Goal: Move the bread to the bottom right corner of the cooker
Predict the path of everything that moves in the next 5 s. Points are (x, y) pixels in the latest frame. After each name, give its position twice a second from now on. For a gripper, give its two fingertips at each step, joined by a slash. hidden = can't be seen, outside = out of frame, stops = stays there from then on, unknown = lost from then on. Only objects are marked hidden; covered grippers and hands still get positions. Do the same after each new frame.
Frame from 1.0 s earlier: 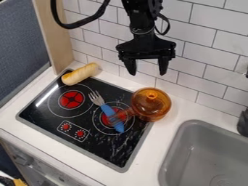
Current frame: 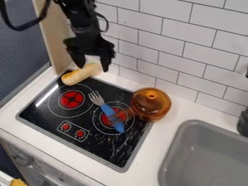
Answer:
toy bread loaf: (80, 74) (80, 74) (80, 74) (80, 74) (79, 75) (78, 77) (90, 78) (105, 79) (119, 91) (115, 127) (122, 147)
black robot gripper: (81, 68)/(105, 72) (72, 61)/(94, 67) (71, 66)/(91, 73) (67, 72)/(87, 78) (69, 77)/(87, 82) (70, 81)/(88, 84) (82, 82)/(100, 85) (96, 83)/(116, 86) (109, 94)/(131, 98) (102, 130)/(127, 135) (110, 149)/(132, 156)

